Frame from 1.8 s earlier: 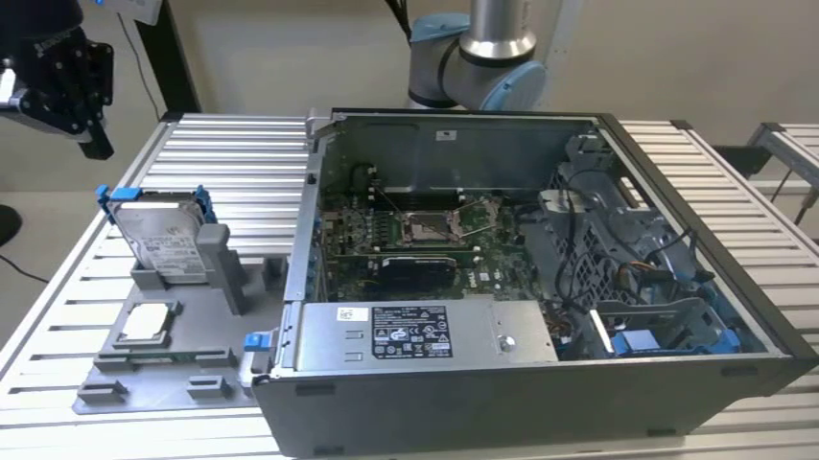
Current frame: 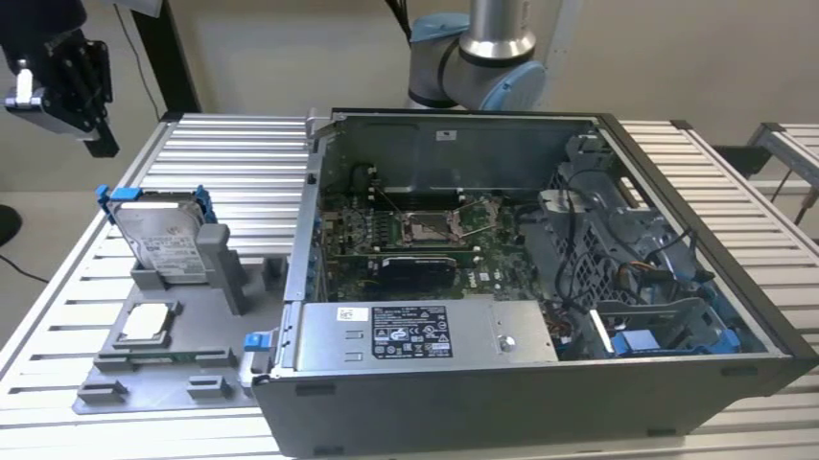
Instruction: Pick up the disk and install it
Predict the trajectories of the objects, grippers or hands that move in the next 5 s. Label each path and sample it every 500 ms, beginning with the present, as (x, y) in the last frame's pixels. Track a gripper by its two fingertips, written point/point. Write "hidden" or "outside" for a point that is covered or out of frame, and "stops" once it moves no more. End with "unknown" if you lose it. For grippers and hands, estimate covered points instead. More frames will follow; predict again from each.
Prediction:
gripper: (107, 154)/(107, 154) (105, 154)/(105, 154) (105, 154)/(105, 154) (105, 154)/(105, 154) (105, 154)/(105, 154) (111, 130)/(89, 165) (114, 120)/(83, 170) (114, 120)/(83, 170) (114, 120)/(83, 170) (116, 125)/(86, 174) (120, 132)/(91, 182)

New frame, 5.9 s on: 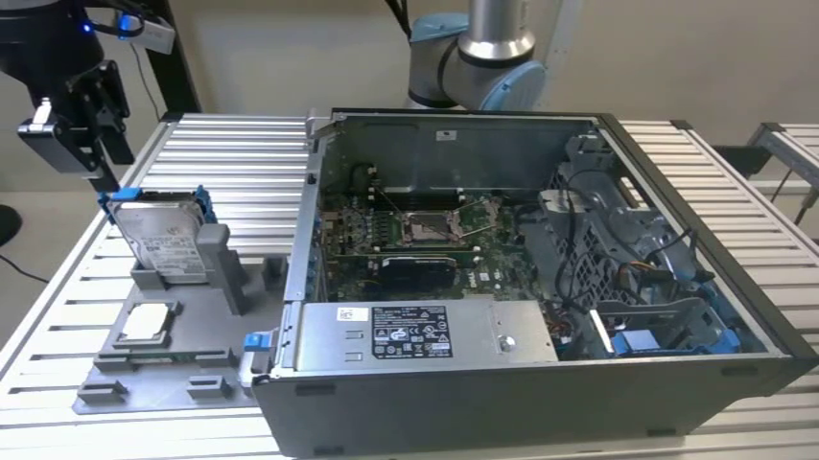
gripper: (126, 144)/(99, 195) (129, 151)/(103, 202) (133, 158)/(107, 208) (136, 164)/(111, 215) (139, 171)/(115, 221) (142, 177)/(119, 227) (145, 183)/(122, 233) (147, 188)/(126, 239) (150, 193)/(129, 244) stops

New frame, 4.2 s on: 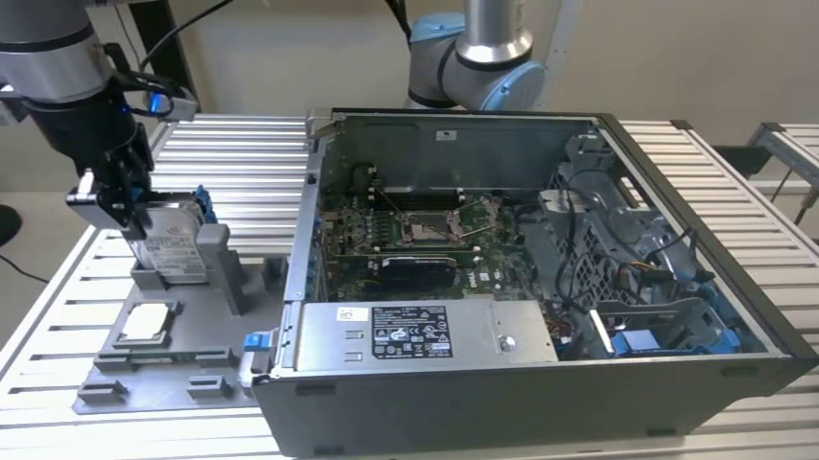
gripper: (151, 193)/(130, 245) (152, 194)/(132, 245) (152, 194)/(132, 246) (149, 217)/(143, 231) (147, 226)/(147, 226) stops

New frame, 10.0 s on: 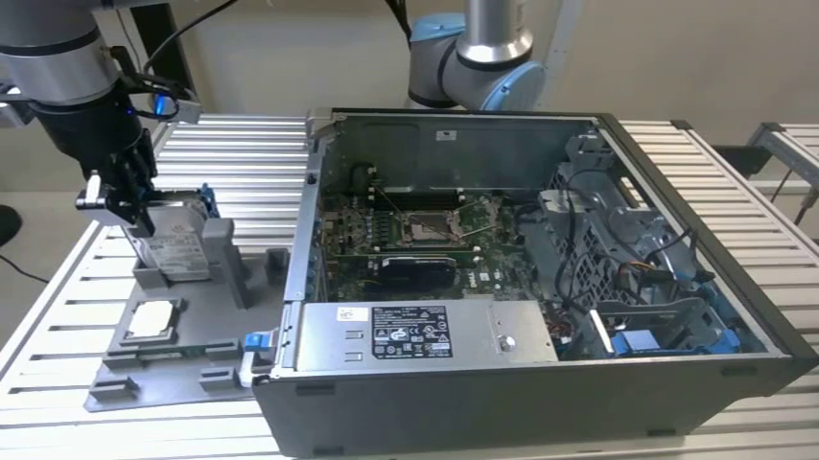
hard disk in blue caddy: (168, 234) (168, 233) (168, 233) (168, 233) (168, 233) (168, 233) (168, 233) (165, 227) (162, 220) (159, 214) (156, 208)
gripper: (150, 226)/(150, 226) (150, 226)/(150, 226) (154, 193)/(134, 244) (149, 224)/(149, 224) (149, 224)/(149, 224) (148, 225)/(148, 225) (148, 225)/(148, 225) (146, 220)/(146, 220) (141, 211)/(141, 211) (137, 204)/(137, 204) (133, 196)/(133, 196)

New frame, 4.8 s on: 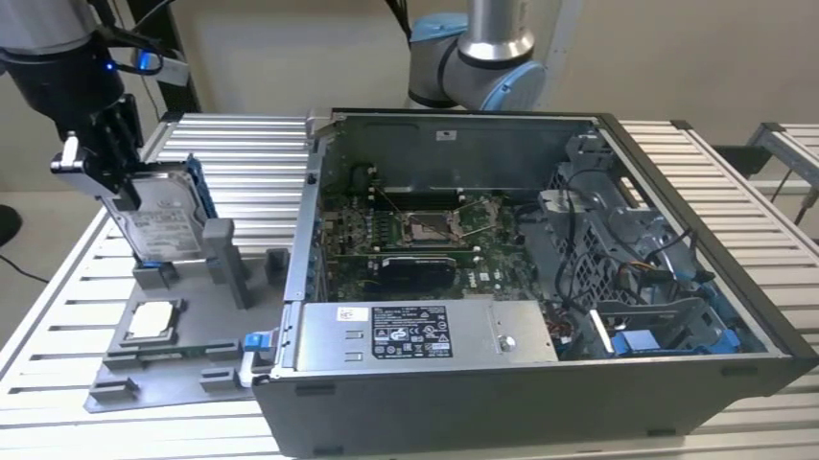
hard disk in blue caddy: (157, 211) (155, 204) (152, 197) (149, 190) (147, 183) (144, 177) (142, 171) (140, 167) (137, 162) (133, 152) (128, 143)
gripper: (135, 199)/(135, 199) (131, 192)/(131, 192) (127, 184)/(127, 184) (122, 175)/(122, 175) (118, 167)/(118, 167) (114, 160)/(114, 160) (111, 154)/(111, 154) (109, 150)/(109, 150) (106, 144)/(106, 144) (101, 135)/(101, 135) (95, 123)/(95, 123)

